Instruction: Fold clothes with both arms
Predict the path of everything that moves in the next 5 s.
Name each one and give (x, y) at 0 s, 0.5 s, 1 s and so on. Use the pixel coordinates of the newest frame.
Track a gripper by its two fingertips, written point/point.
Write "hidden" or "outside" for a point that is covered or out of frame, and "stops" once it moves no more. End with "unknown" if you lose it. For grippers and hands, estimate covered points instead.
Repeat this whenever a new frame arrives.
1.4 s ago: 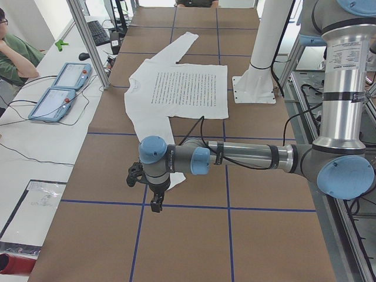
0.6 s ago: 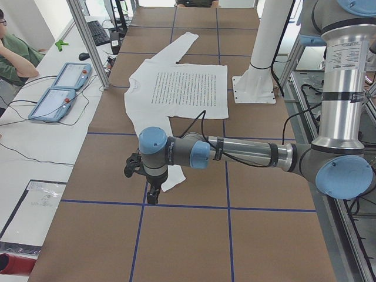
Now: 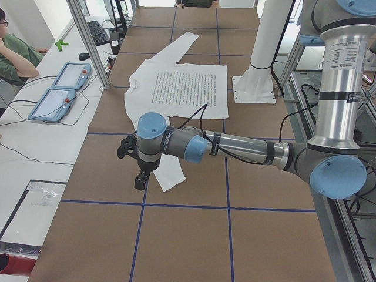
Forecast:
robot's right gripper: (184, 9)/(183, 5) (186, 16)/(185, 12) (189, 24)/(188, 19) (186, 31)/(185, 25) (188, 35)/(187, 29) (190, 36)/(189, 32) (189, 37)/(189, 34) (188, 36)/(188, 34) stops

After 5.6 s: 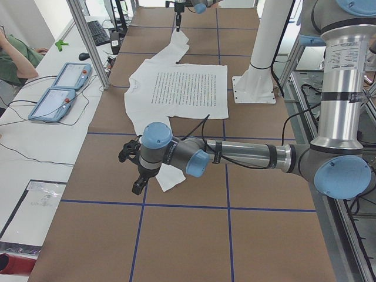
robot's left gripper: (139, 191)/(151, 174) (139, 192)/(151, 175) (139, 192)/(151, 175) (138, 192)/(150, 174) (137, 191)/(149, 174) (131, 193)/(143, 175) (132, 193)/(142, 175) (151, 184)/(154, 166) (170, 182)/(169, 166) (174, 191)/(172, 175) (175, 190)/(174, 175)
robot's right gripper: (178, 32)/(178, 32) (166, 39)/(166, 39) (165, 50)/(165, 50) (170, 68)/(170, 68) (161, 86)/(161, 86) (156, 94)/(156, 93) (157, 94)/(157, 88) (162, 78)/(164, 70) (170, 52)/(171, 44) (178, 41)/(177, 34) (179, 39)/(178, 32)

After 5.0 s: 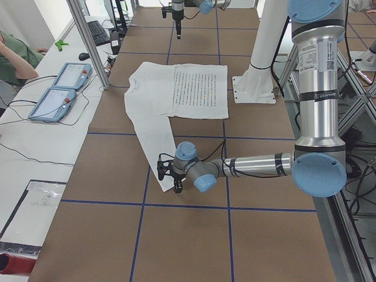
white long-sleeved printed shirt: (172, 102) (172, 102) (172, 102) (171, 101) (171, 100) (171, 97) (172, 94) (173, 89) (174, 89) stops
robot's left gripper: (175, 190)/(174, 175) (175, 189)/(174, 177) (174, 186)/(174, 181) (173, 178)/(173, 177) (170, 149)/(170, 149) (159, 100)/(159, 100) (153, 57)/(153, 56) (163, 39)/(163, 39) (165, 51)/(165, 51) (172, 58)/(172, 58) (175, 59)/(175, 59)
robot's right gripper: (179, 39)/(178, 32) (179, 39)/(179, 32) (179, 39)/(179, 32) (179, 39)/(178, 32) (182, 36)/(181, 29) (184, 32)/(183, 26) stops

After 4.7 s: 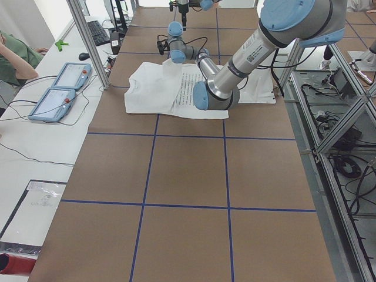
robot's left gripper: (174, 59)/(173, 59) (176, 60)/(175, 57) (178, 66)/(176, 55) (183, 76)/(183, 64) (189, 88)/(190, 75) (192, 98)/(194, 85) stops
robot's right gripper: (185, 31)/(185, 25) (185, 31)/(185, 25) (185, 31)/(185, 25) (187, 39)/(188, 34) (204, 55)/(205, 49) (216, 64)/(217, 58) (221, 68)/(221, 61) (222, 68)/(223, 62) (224, 69)/(224, 63) stops

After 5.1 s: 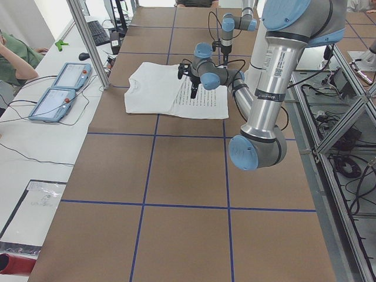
robot's left gripper: (192, 98)/(194, 86) (192, 98)/(194, 86) (192, 98)/(194, 86) (195, 105)/(195, 92) (211, 111)/(208, 99) (223, 116)/(219, 105) (228, 119)/(224, 110) (228, 120)/(225, 112) (227, 118)/(226, 115) stops
robot's right gripper: (225, 69)/(225, 65) (225, 68)/(225, 66) (226, 67)/(226, 67) (223, 65)/(223, 65) (221, 63)/(221, 63) (220, 63)/(220, 63) stops

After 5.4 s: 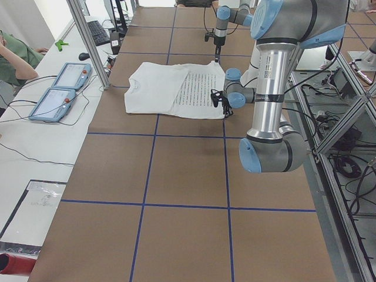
white long-sleeved printed shirt: (176, 90) (176, 90) (177, 88) (181, 87) (188, 86) (185, 87) (180, 88) (175, 89) (173, 88) stops
robot's left gripper: (226, 118)/(224, 114) (226, 113)/(225, 113) (227, 103)/(227, 103) (233, 94)/(233, 94) (242, 87)/(242, 87) (241, 85)/(241, 85) (219, 81)/(219, 81) (190, 86)/(190, 86) (175, 90)/(175, 89) (161, 100)/(160, 99) (153, 108)/(153, 108)
robot's right gripper: (217, 62)/(217, 62) (216, 62)/(216, 62) (215, 57)/(215, 57) (221, 48)/(221, 48) (230, 39)/(230, 39) (225, 37)/(225, 37) (205, 35)/(205, 35) (182, 35)/(182, 35) (170, 40)/(170, 40) (162, 45)/(162, 45) (159, 50)/(159, 49)

